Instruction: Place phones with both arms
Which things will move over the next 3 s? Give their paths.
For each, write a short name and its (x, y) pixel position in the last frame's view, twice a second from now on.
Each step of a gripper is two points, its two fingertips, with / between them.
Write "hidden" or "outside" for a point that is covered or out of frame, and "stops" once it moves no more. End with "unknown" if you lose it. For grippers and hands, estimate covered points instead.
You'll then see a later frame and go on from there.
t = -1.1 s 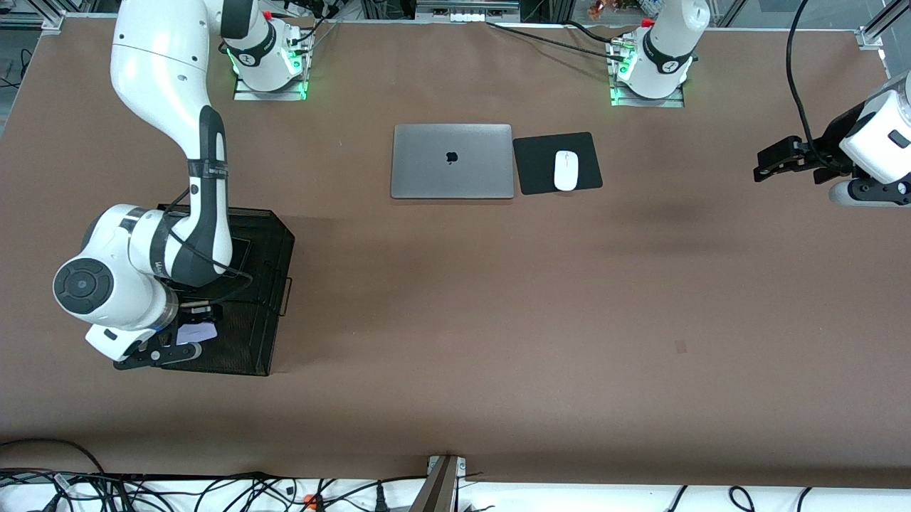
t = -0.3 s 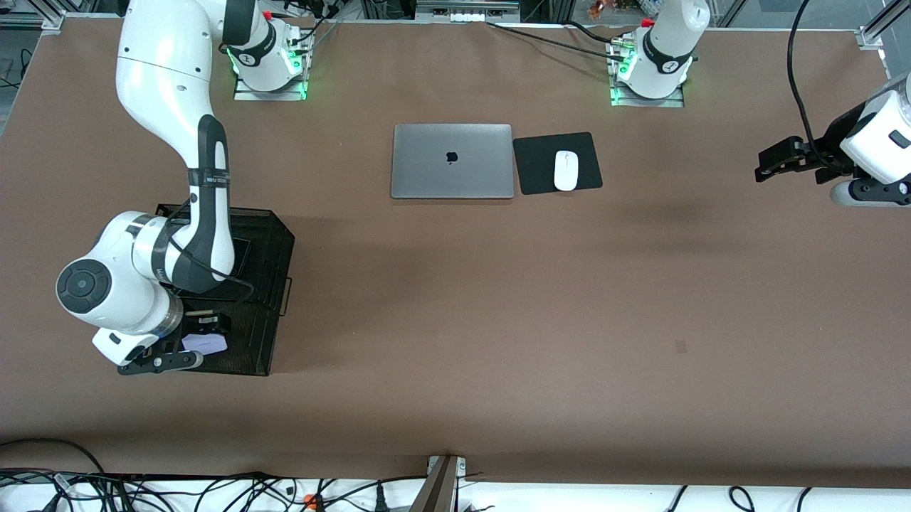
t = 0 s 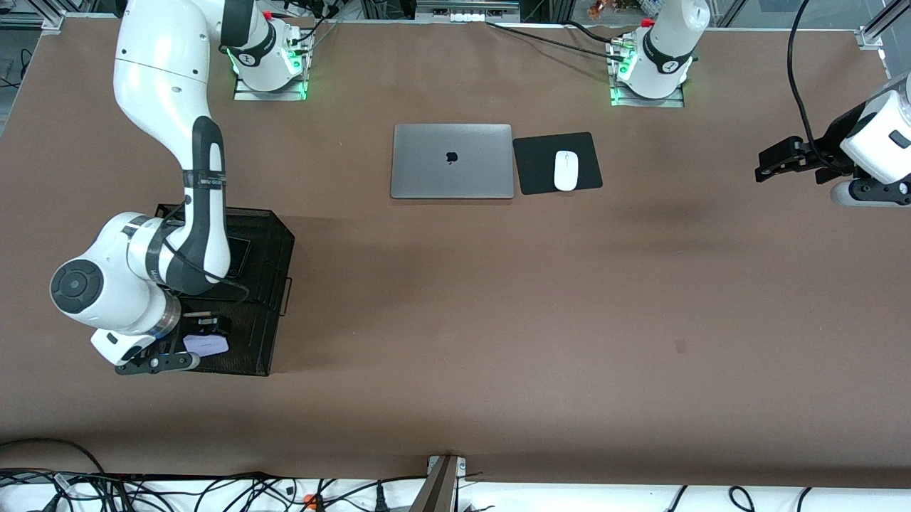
robot's right gripper: (187, 336)/(223, 333) (184, 333)/(226, 329) (176, 304)/(218, 299) (134, 231)/(179, 227) (115, 205)/(161, 201) (126, 206)/(174, 204) (116, 221)/(167, 218)

